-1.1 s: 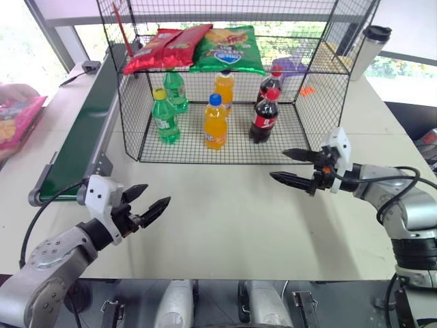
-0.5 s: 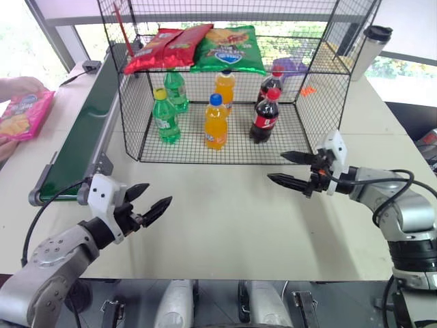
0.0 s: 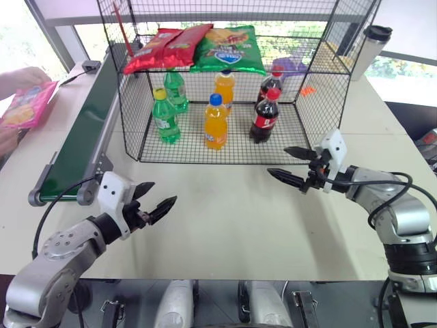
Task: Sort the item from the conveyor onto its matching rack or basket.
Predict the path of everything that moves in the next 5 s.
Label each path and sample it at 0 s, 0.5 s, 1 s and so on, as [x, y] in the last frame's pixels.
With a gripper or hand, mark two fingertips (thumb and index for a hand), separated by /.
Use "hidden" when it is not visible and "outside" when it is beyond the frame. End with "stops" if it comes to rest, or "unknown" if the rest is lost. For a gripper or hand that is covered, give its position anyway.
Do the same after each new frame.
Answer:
pink chip bag: [27, 105] [71, 76] [112, 55] [105, 74] [90, 94] [78, 118] [66, 148] [57, 173] [43, 177] [5, 123] [56, 68]
left gripper: [155, 182]/[177, 196] [154, 181]/[177, 194] [153, 180]/[175, 193] [136, 179]/[152, 191] [53, 167]/[32, 170] [23, 187]/[5, 193] [27, 193]/[14, 202] [36, 200]/[25, 207] [45, 206]/[36, 210] outside outside
right gripper: [283, 149]/[267, 169] [280, 150]/[264, 170] [278, 150]/[262, 171] [273, 148]/[259, 169] [248, 143]/[242, 165] [237, 147]/[231, 168] [237, 145]/[231, 166] [239, 144]/[231, 165] [239, 142]/[232, 164] [240, 141]/[234, 163] [249, 121]/[240, 139]
hand on the left: [3, 123]/[18, 130] [54, 91]/[65, 96] [101, 59]/[109, 66] outside outside outside outside outside outside outside outside
hand on the right: [42, 83]/[52, 81] [79, 55]/[87, 51] [98, 41]/[105, 35] [33, 82]/[42, 75] outside outside outside outside outside outside outside

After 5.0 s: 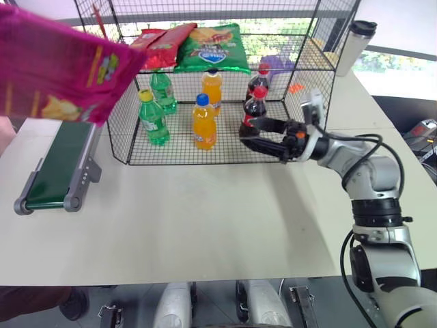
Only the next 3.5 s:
pink chip bag: [56, 68] [111, 60] [140, 61] [139, 65] [138, 68] [240, 59] [314, 10] [291, 45]
left gripper: outside outside [71, 31]/[76, 36] [76, 45]/[81, 51] [82, 60]/[87, 66] [22, 72]/[39, 86] [83, 95]/[97, 103] [89, 105]/[104, 113]
right gripper: [249, 121]/[240, 139] [231, 109]/[222, 135] [213, 102]/[206, 130] [210, 98]/[204, 114] [206, 94]/[201, 98] [282, 77]/[279, 81] [356, 8]/[354, 14] [319, 49]/[321, 53]

